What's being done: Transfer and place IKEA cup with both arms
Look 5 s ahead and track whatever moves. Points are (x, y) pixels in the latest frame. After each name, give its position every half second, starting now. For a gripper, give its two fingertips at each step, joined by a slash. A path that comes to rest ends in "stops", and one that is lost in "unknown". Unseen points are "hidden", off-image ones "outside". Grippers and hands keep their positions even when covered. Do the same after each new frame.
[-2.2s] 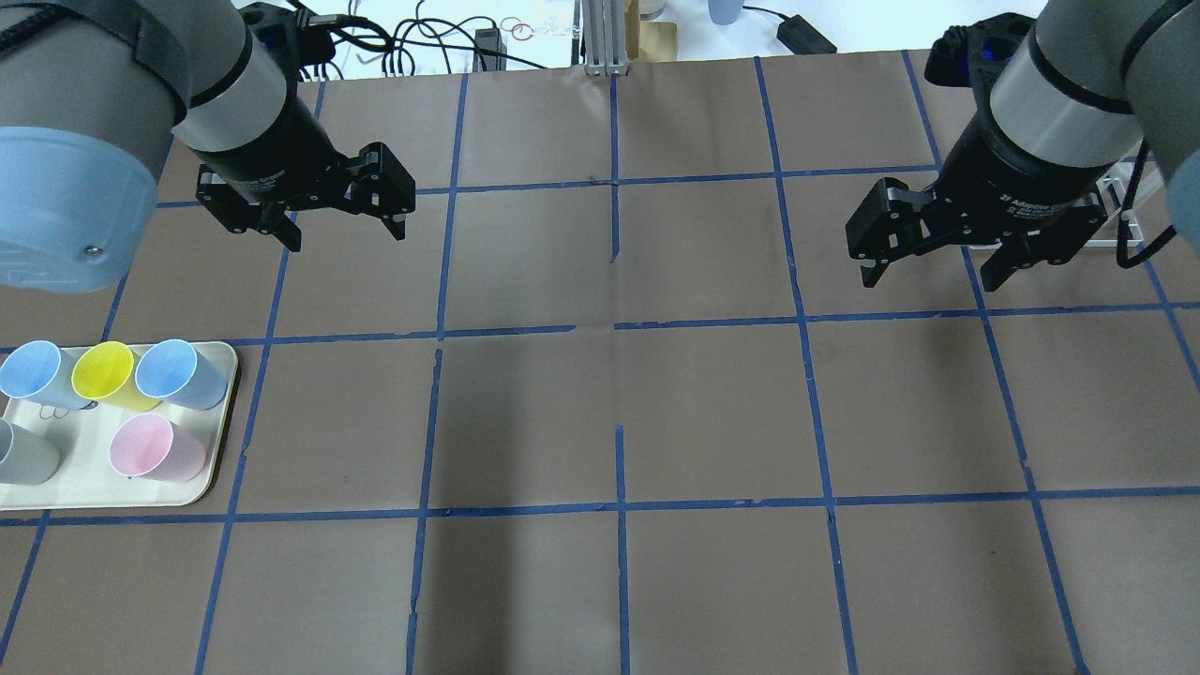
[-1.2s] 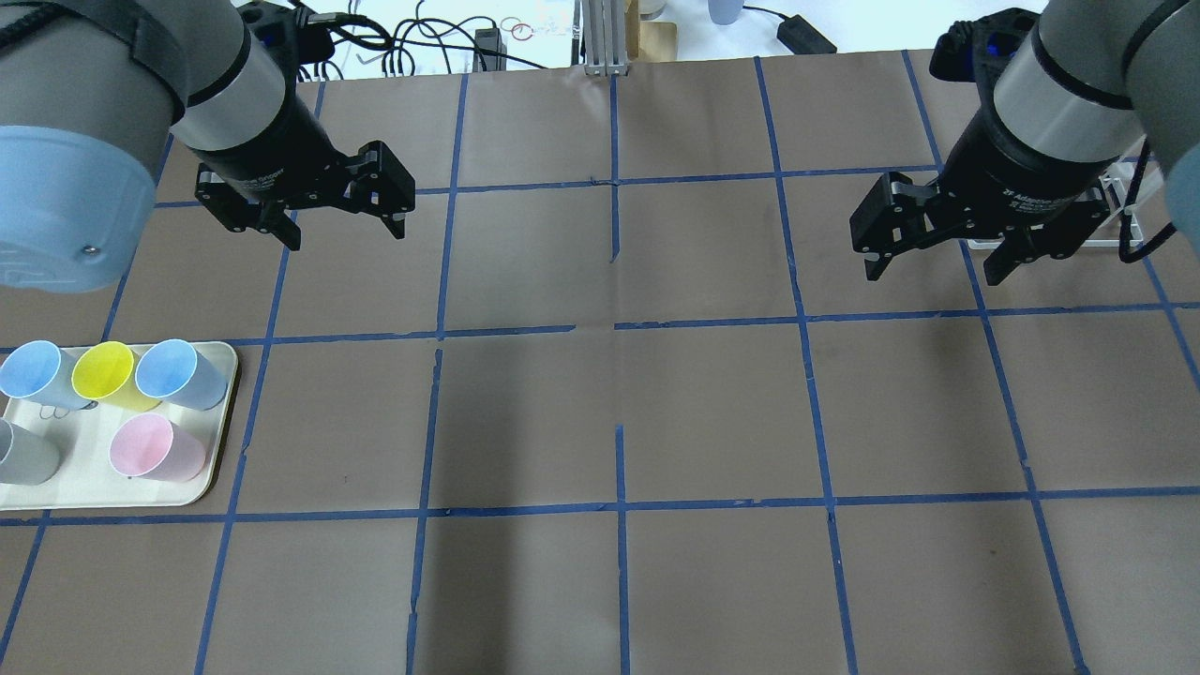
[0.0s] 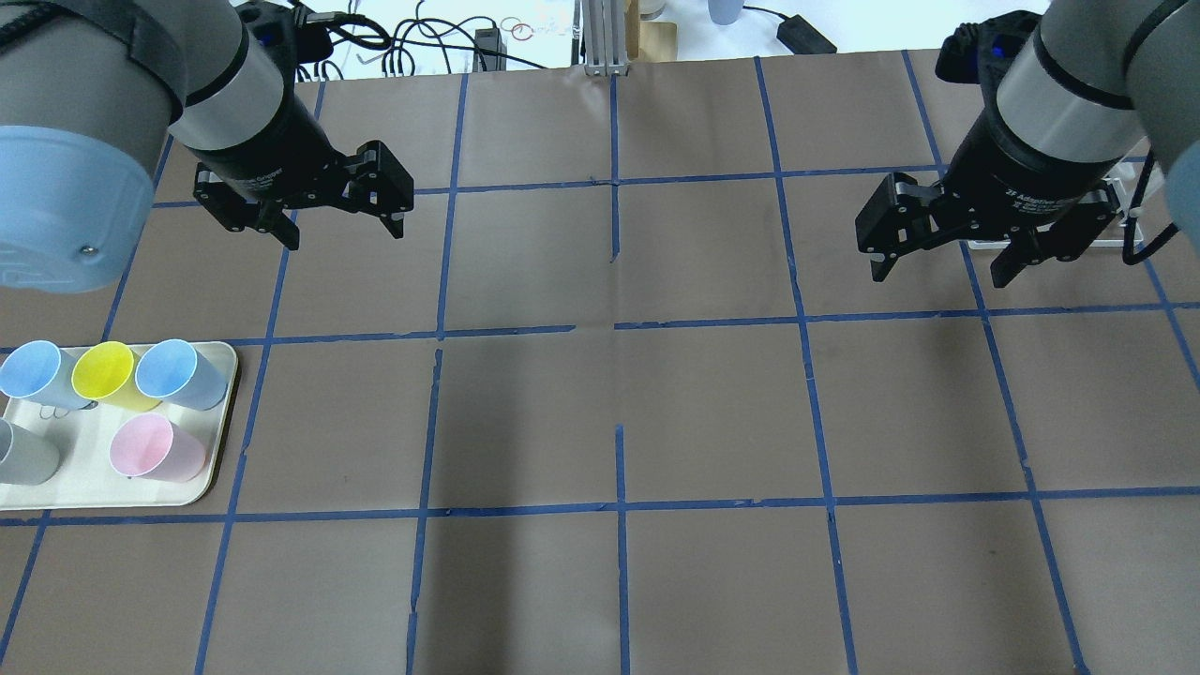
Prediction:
robot's right gripper: (881, 271)/(990, 277) (881, 275)/(990, 280) (919, 242)/(1025, 245) (1012, 206)/(1110, 201) (1053, 194)/(1142, 182) (1051, 186)/(1133, 170) (1042, 191)/(1119, 173) (1036, 192)/(1111, 175) (1032, 200)/(1104, 184) (1034, 203)/(1098, 189) (1040, 201)/(1092, 190)

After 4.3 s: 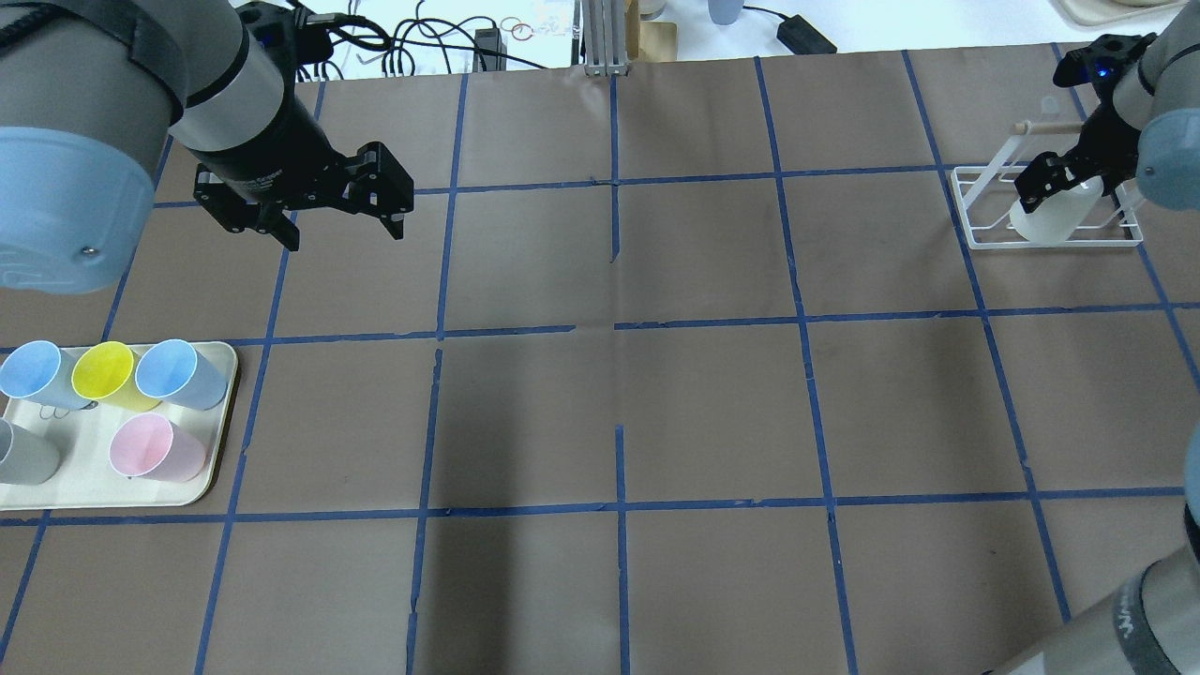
white plastic cup: (1054, 208) (1054, 205) (1055, 202) (1063, 194) (1077, 182) (1077, 172) (1049, 167) (982, 147) (857, 106) (732, 66) (643, 48)
robot's left gripper: (299, 241)/(394, 229) (299, 241)/(394, 229) (299, 241)/(394, 229) (298, 239)/(393, 228) (298, 238)/(393, 227) (292, 246)/(378, 220) (283, 267)/(349, 228) (383, 245)/(423, 186) (462, 185)/(480, 104) (480, 143)/(482, 48) (490, 114)/(482, 11)
robot's right gripper: (1032, 203)/(1102, 187) (1039, 202)/(1092, 190) (1042, 199)/(1095, 187) (1057, 179)/(1112, 166) (1070, 168)/(1128, 155) (1086, 163)/(1147, 148) (1095, 149)/(1159, 133) (947, 162)/(998, 153) (771, 132)/(812, 141) (686, 33)/(707, 86) (663, 17)/(666, 89)

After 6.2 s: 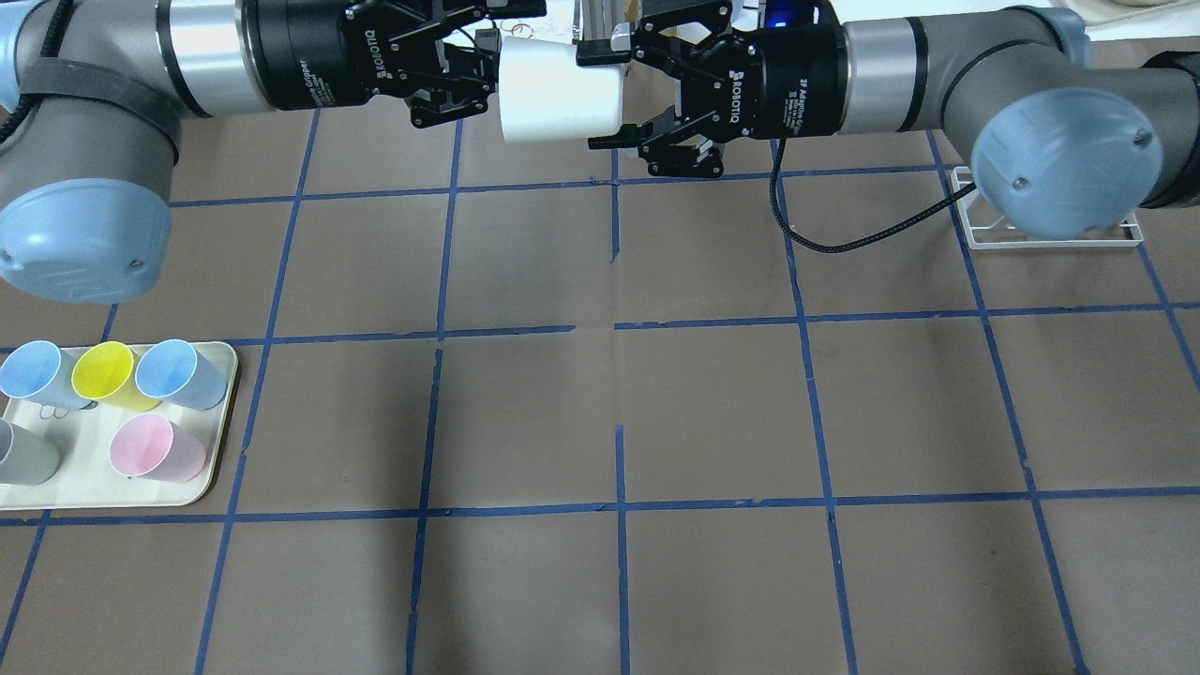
white plastic cup: (561, 92) (558, 87) (553, 89) (548, 108) (460, 186) (294, 267) (109, 345) (30, 401) (24, 431) (40, 447) (50, 452)
robot's left gripper: (544, 67)/outside (551, 44)/(552, 27) (550, 38)/(550, 33) (543, 67)/(544, 63) (475, 153)/(477, 151) (323, 241)/(326, 240) (127, 333)/(130, 333) (27, 405)/(29, 406) (15, 453)/(17, 455) (51, 465)/(53, 467) (61, 463)/(63, 464)
robot's right gripper: (577, 60)/(588, 135) (576, 56)/(587, 131) (585, 38)/(598, 142) (641, 9)/(646, 118) (727, 40)/(742, 134) (765, 131)/(817, 197) (816, 220)/(905, 246) (862, 239)/(968, 250) (879, 255)/(987, 264) (874, 258)/(981, 268) (852, 257)/(957, 270)

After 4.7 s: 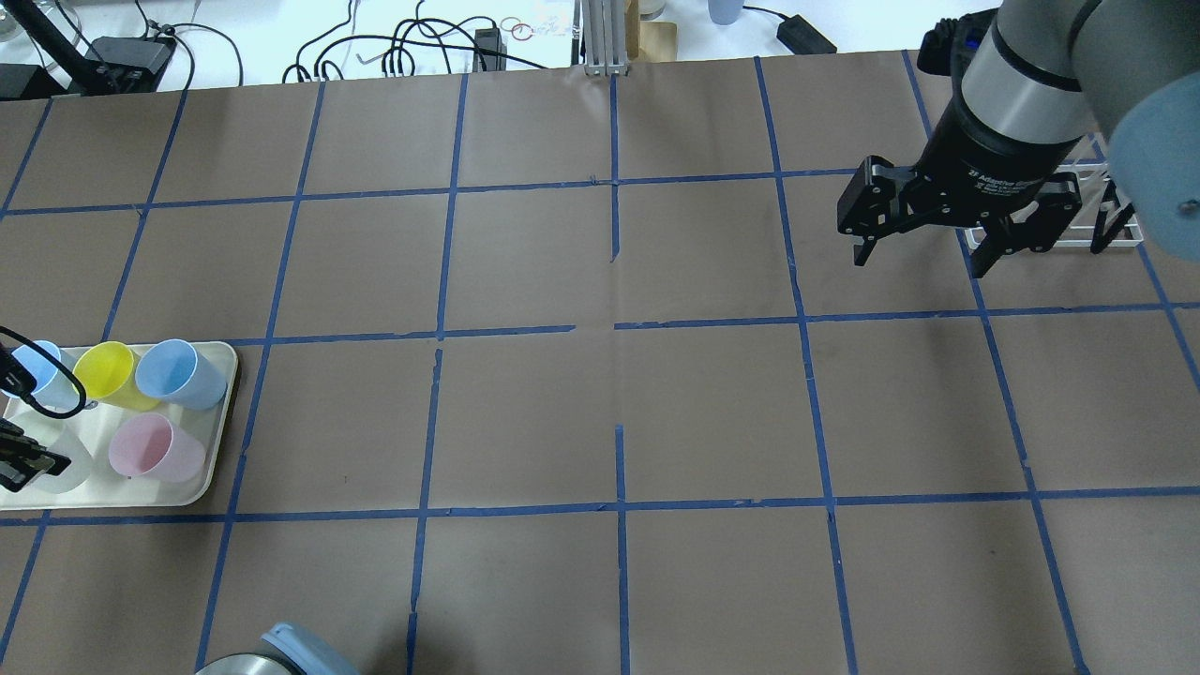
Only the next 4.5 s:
white plastic cup: (45, 452) (52, 452) (66, 452) (71, 454) stops
robot's left gripper: (56, 464)/(58, 466) (64, 462)/(65, 464) (78, 460)/(80, 462) (82, 459)/(84, 461) (57, 437)/(89, 466) (14, 402)/(65, 434) (72, 329)/(139, 345) (203, 286)/(291, 288) (293, 272)/(388, 265) (307, 262)/(403, 254)

